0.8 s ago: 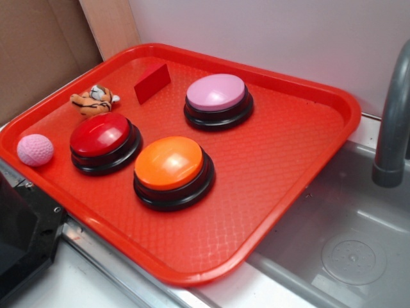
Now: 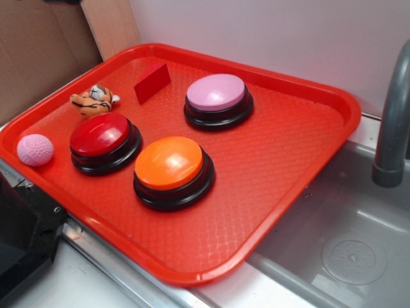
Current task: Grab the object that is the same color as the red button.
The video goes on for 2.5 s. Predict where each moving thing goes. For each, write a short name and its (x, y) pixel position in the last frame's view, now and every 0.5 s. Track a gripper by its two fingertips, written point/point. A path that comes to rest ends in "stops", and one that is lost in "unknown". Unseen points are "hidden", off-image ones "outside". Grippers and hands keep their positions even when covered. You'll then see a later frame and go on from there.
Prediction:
red triangular block: (152, 82) (152, 82) (152, 82) (152, 82) (151, 83) (147, 71)
robot's right gripper: (24, 7)/(66, 11) (88, 27)/(135, 20) (117, 59)/(160, 51) (127, 92)/(168, 87) (142, 96)/(171, 91) (142, 69)/(162, 66)

